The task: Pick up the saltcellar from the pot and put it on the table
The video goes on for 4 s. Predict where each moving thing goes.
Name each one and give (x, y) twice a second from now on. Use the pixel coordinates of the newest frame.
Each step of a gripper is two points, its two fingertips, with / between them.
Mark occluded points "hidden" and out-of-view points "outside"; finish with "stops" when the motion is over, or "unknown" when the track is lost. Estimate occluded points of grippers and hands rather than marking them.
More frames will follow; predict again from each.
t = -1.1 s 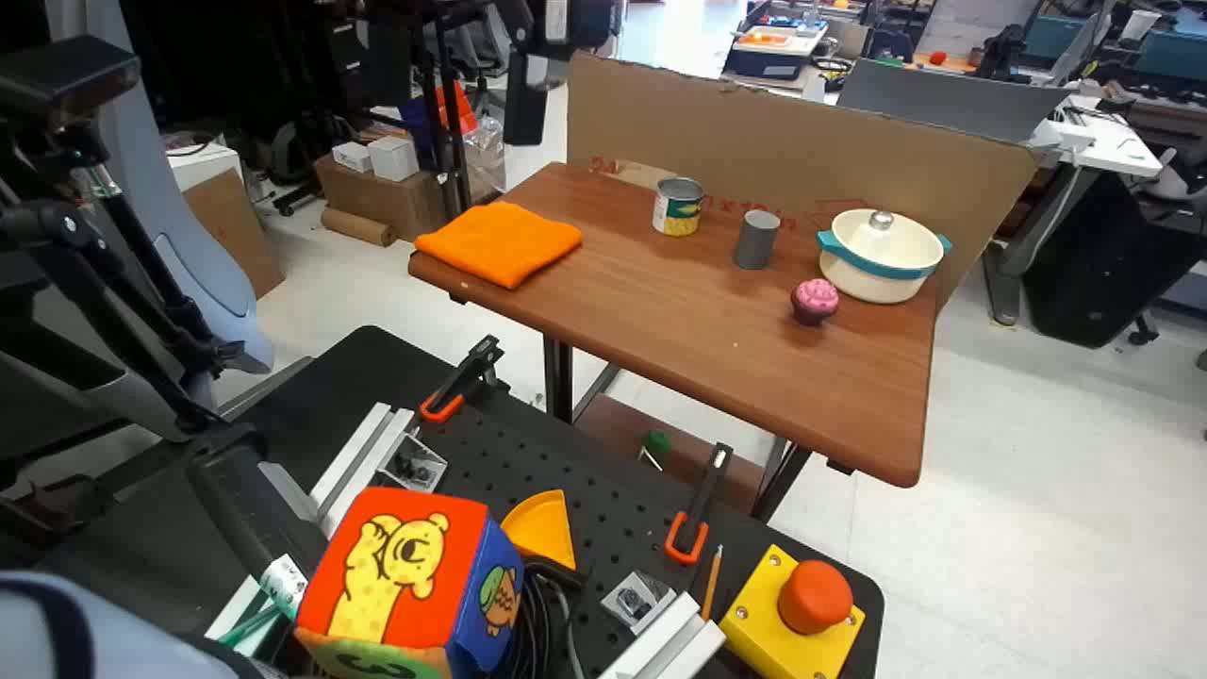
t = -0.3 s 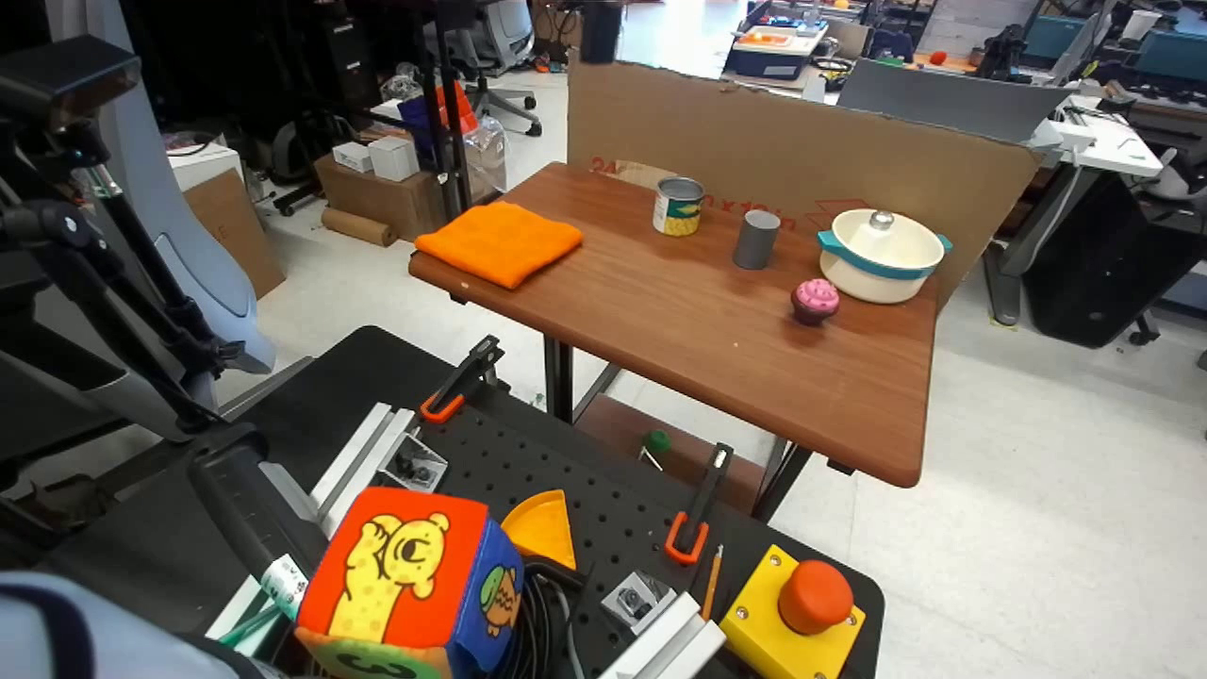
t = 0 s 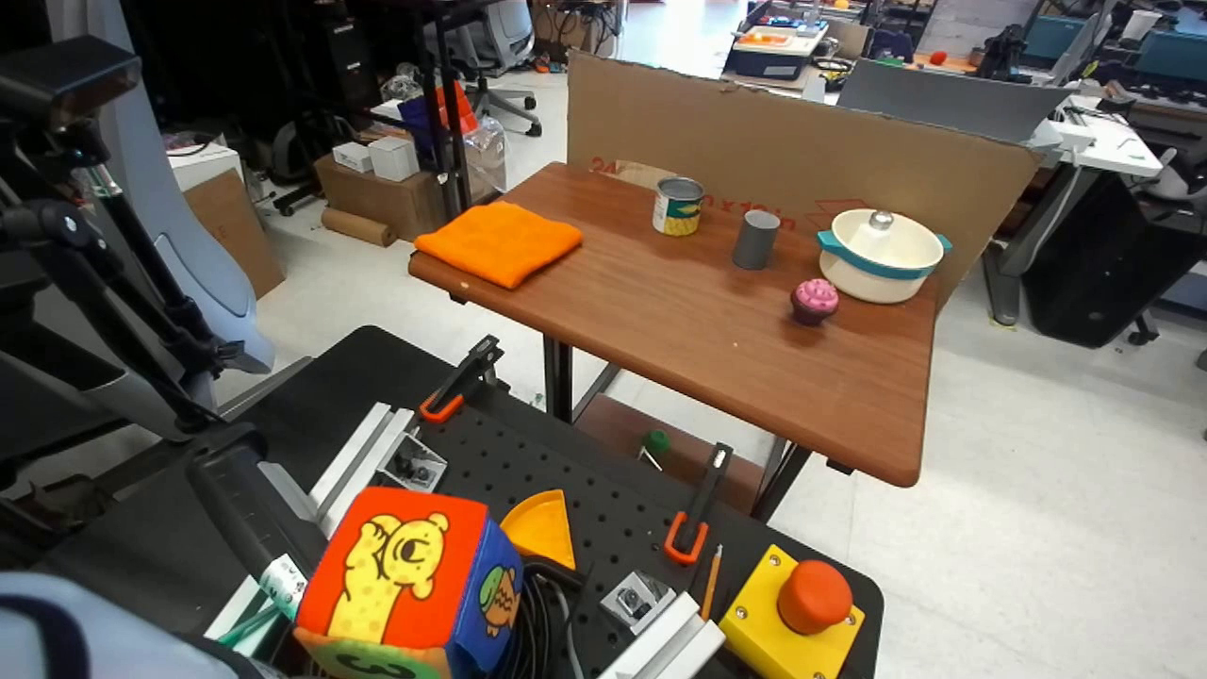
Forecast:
gripper: outside outside (994, 75)/(895, 40) (989, 149)/(904, 114) (956, 197)/(883, 163) (928, 231)/(862, 197) (907, 240)/(860, 213) (901, 238)/(882, 228) (906, 199)/(886, 189)

